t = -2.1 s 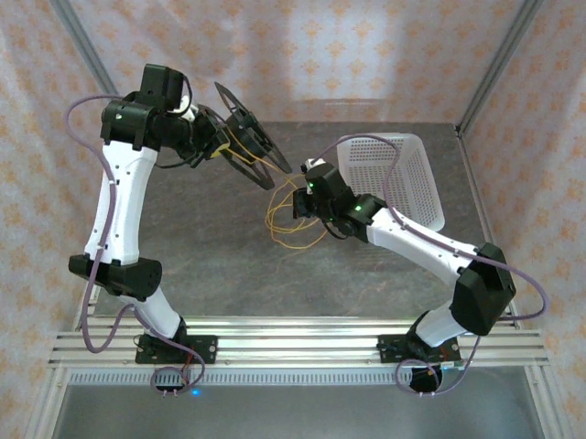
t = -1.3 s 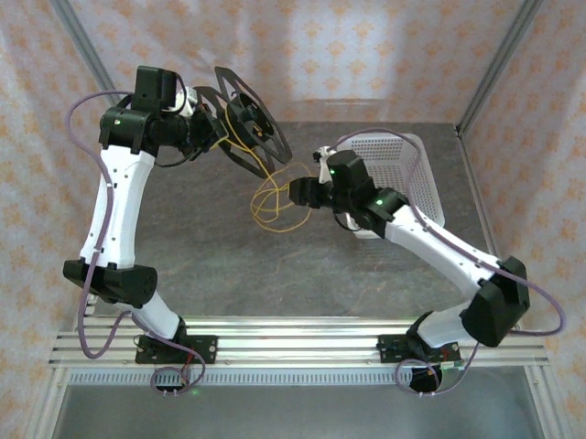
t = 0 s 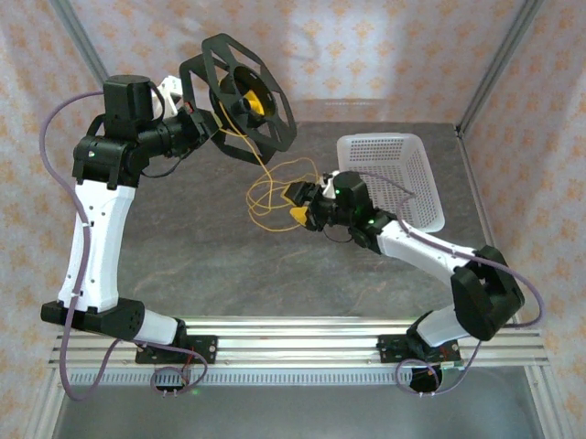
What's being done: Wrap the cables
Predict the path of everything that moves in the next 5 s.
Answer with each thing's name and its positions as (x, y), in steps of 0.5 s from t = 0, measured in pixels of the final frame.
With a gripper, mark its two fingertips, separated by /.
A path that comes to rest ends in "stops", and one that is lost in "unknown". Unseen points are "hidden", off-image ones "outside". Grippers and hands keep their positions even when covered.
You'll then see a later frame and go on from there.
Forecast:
black cable spool: (238, 99) (251, 119) (265, 138) (273, 165) (279, 197) (285, 229) (276, 210) (268, 192) (260, 174) (247, 160) (224, 143)
yellow cable: (269, 178) (294, 173) (318, 167) (335, 163) (347, 161) (359, 159) (354, 146) (350, 132) (345, 119) (309, 128) (276, 158)
robot's left gripper: (217, 123)/(218, 123) (217, 130)/(217, 130) (237, 159)/(237, 158) (251, 203)/(252, 203) (259, 237)/(260, 237) (251, 237)/(252, 237) (254, 223)/(254, 224) (252, 197)/(253, 198) (247, 169)/(248, 169) (232, 159)/(233, 159) (206, 149)/(207, 149)
robot's right gripper: (283, 195)/(291, 210) (294, 186)/(294, 186) (374, 130)/(374, 130) (403, 125)/(404, 126) (414, 112)/(415, 113) (420, 91)/(420, 92) (415, 61)/(416, 62) (409, 43)/(409, 44) (384, 49)/(384, 50) (345, 71)/(345, 72) (307, 151)/(307, 151)

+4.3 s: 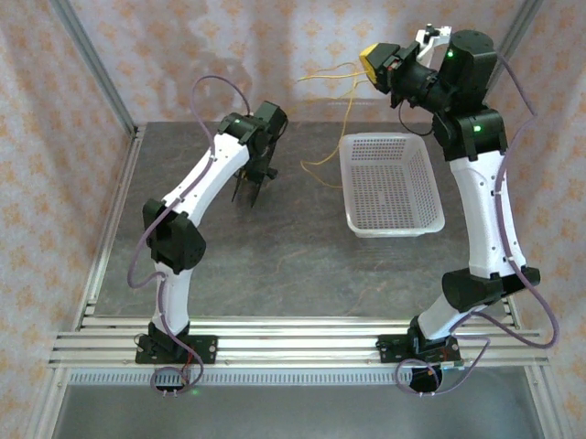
black cable spool: (256, 166) (233, 151) (211, 131) (205, 106) (201, 89) (199, 83) (199, 87) (207, 91) (216, 94) (225, 86) (236, 83)
yellow cable: (334, 123) (272, 135) (282, 192) (273, 191) (264, 193) (257, 200) (262, 201) (252, 203) (251, 203) (252, 193) (255, 189)
robot's left gripper: (242, 163)/(243, 163) (217, 150)/(218, 150) (196, 136)/(196, 136) (193, 123)/(193, 122) (183, 99)/(183, 99) (185, 96)/(185, 96) (185, 104)/(185, 104) (190, 106)/(190, 105) (206, 108)/(206, 107) (216, 112)/(217, 112) (223, 110)/(224, 110)
robot's right gripper: (362, 55)/(362, 56) (309, 111)/(309, 112) (308, 188)/(309, 188) (313, 212)/(314, 212) (287, 229)/(288, 229) (292, 232)/(293, 231) (311, 230)/(312, 230) (290, 240)/(291, 240) (285, 237)/(285, 236) (282, 227)/(302, 217) (268, 204)/(289, 192)

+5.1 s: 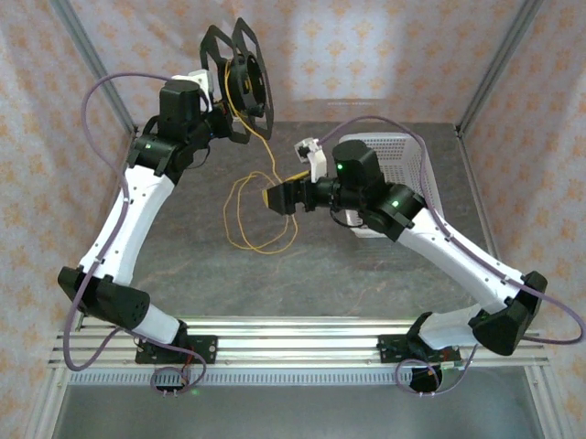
black cable spool: (238, 82) (234, 88) (235, 85) (236, 86) (237, 87) (238, 89) (265, 121) (292, 172) (290, 180) (283, 172) (277, 161)
yellow cable: (256, 188) (257, 189) (257, 189) (263, 186) (272, 183) (280, 181) (297, 178) (302, 181) (308, 179) (313, 182) (316, 191)
robot's left gripper: (224, 110)/(224, 109) (221, 116)/(221, 116) (220, 110)/(221, 110) (211, 99)/(212, 99) (201, 92)/(202, 92) (213, 101)/(213, 100) (238, 138)/(239, 138) (267, 186)/(267, 187) (255, 191)/(255, 192) (246, 168)/(247, 169) (253, 164)/(253, 164)
robot's right gripper: (265, 194)/(286, 184) (275, 198)/(294, 193) (277, 220)/(288, 217) (294, 218)/(294, 218) (318, 213)/(318, 213) (341, 194)/(341, 194) (358, 169)/(358, 169) (359, 165)/(359, 165) (362, 164)/(362, 164) (343, 159)/(343, 159) (316, 162)/(316, 162)

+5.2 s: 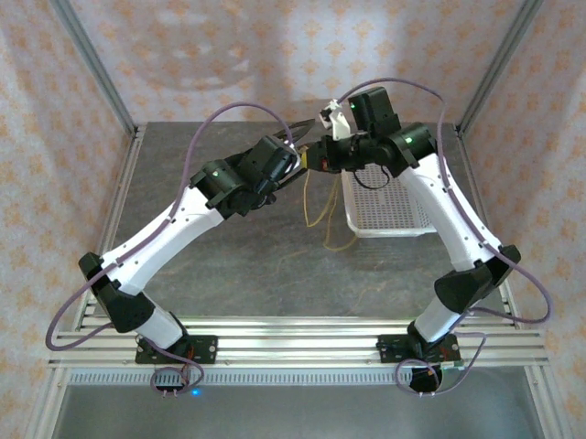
black cable spool: (275, 157) (271, 157) (271, 159) (272, 162) (272, 161) (273, 157) (274, 149) (274, 144) (272, 142) (267, 138) (257, 135)
yellow cable: (317, 194) (314, 192) (313, 198) (313, 206) (311, 206) (312, 200) (319, 184) (323, 174) (322, 173) (317, 167) (308, 156)
robot's left gripper: (253, 164)/(254, 164) (248, 165)/(248, 166) (245, 168)/(245, 168) (244, 165)/(245, 166) (242, 166)/(242, 166) (241, 165)/(241, 165) (254, 161)/(255, 161) (249, 155)/(249, 155) (249, 156)/(250, 156) (238, 153)/(238, 153) (227, 154)/(228, 154)
robot's right gripper: (304, 163)/(304, 163) (295, 164)/(295, 164) (289, 186)/(289, 186) (285, 182)/(285, 182) (280, 179)/(280, 179) (271, 183)/(279, 184) (262, 211)/(279, 207) (307, 189)/(326, 181) (308, 192)/(325, 187) (320, 193)/(343, 188) (324, 171)/(338, 185)

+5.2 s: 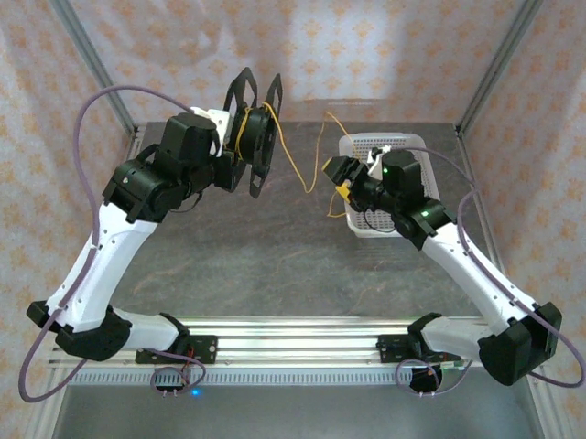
black cable spool: (253, 134) (255, 130) (255, 128) (252, 125) (248, 122) (244, 120) (241, 124) (238, 127) (235, 127) (230, 126) (225, 128)
yellow cable: (304, 152) (301, 146) (300, 143) (291, 146) (281, 149) (272, 154) (265, 172) (270, 176) (272, 172) (255, 180) (255, 195)
white perforated plastic basket: (390, 184) (390, 184) (390, 184) (390, 184) (390, 184) (389, 185) (382, 189) (380, 190) (381, 193) stops
robot's left gripper: (227, 155)/(228, 155) (231, 154)/(232, 154) (233, 153)/(234, 153) (237, 156)/(238, 156) (236, 152)/(237, 152) (228, 144)/(228, 144) (224, 141)/(225, 141) (222, 149)/(223, 149) (223, 149)/(223, 149) (219, 148)/(219, 148) (213, 148)/(214, 148)
robot's right gripper: (324, 168)/(337, 186) (313, 167)/(322, 183) (311, 163)/(315, 173) (307, 160)/(309, 168) (301, 169)/(301, 169) (276, 203)/(276, 203) (266, 219)/(266, 219) (284, 219)/(284, 219) (305, 195)/(305, 195) (273, 216)/(273, 216) (284, 235)/(284, 235)

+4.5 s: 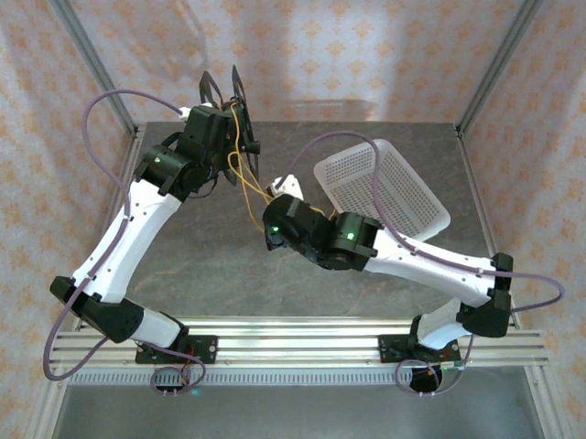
black cable spool: (230, 126) (225, 128) (231, 126) (238, 125) (249, 129) (275, 157) (286, 185) (275, 184) (266, 173) (257, 162) (246, 156)
yellow cable: (255, 180) (255, 195) (264, 187) (274, 178) (286, 169) (302, 159) (303, 172) (285, 197) (281, 201) (278, 205) (272, 205)
white perforated plastic basket: (382, 195) (382, 195) (381, 193) (380, 191) (378, 186) (373, 173) stops
robot's left gripper: (219, 148)/(219, 148) (214, 149)/(214, 148) (210, 154)/(211, 154) (212, 141)/(212, 141) (222, 144)/(223, 143) (251, 177)/(251, 177) (258, 198)/(259, 198) (246, 196)/(247, 196) (239, 185)/(240, 185) (231, 175)/(231, 175) (216, 175)/(216, 175)
robot's right gripper: (273, 216)/(273, 216) (284, 235)/(284, 235) (317, 225)/(317, 225) (307, 219)/(307, 219) (318, 194)/(318, 194) (323, 154)/(323, 154) (321, 137)/(321, 137) (321, 132)/(332, 142) (333, 182)/(347, 190) (334, 225)/(348, 230) (320, 162)/(340, 168)

